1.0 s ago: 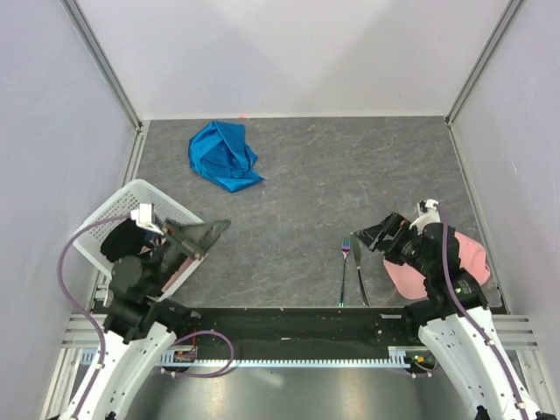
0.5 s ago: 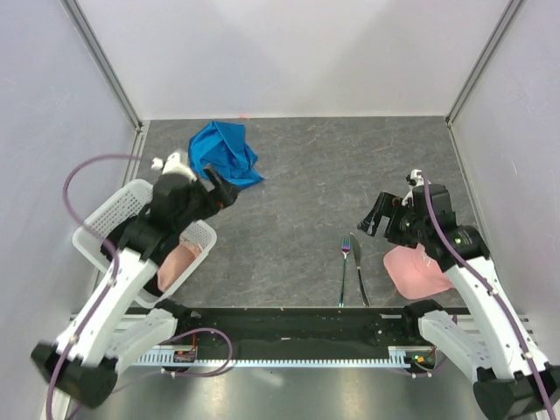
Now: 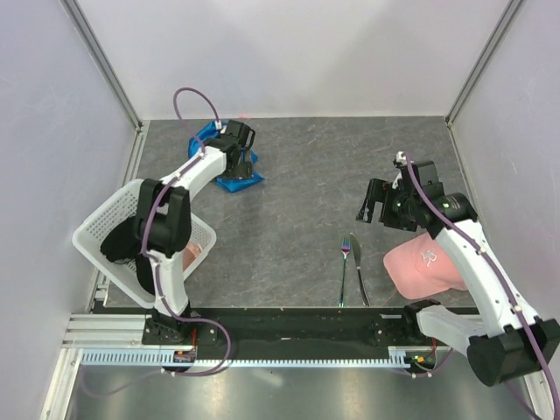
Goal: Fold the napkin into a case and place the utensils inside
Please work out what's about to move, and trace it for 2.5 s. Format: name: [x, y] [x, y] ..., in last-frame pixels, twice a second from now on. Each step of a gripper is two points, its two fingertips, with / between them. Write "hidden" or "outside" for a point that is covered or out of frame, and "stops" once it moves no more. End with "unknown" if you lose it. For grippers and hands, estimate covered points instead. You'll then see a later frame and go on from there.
blue satin napkin: [224, 157] [240, 186] [256, 215] [266, 233] stops
robot's left gripper: [218, 180]/[242, 178] [234, 176]/[245, 175] [262, 222]/[262, 222] [270, 241]/[279, 241] [260, 254]/[270, 254] [249, 276]/[271, 275]
robot's right gripper: [358, 217]/[386, 223] [356, 214]/[384, 218] [355, 215]/[382, 220] [324, 227]/[347, 232] [292, 259]/[308, 263] [289, 260]/[296, 263]

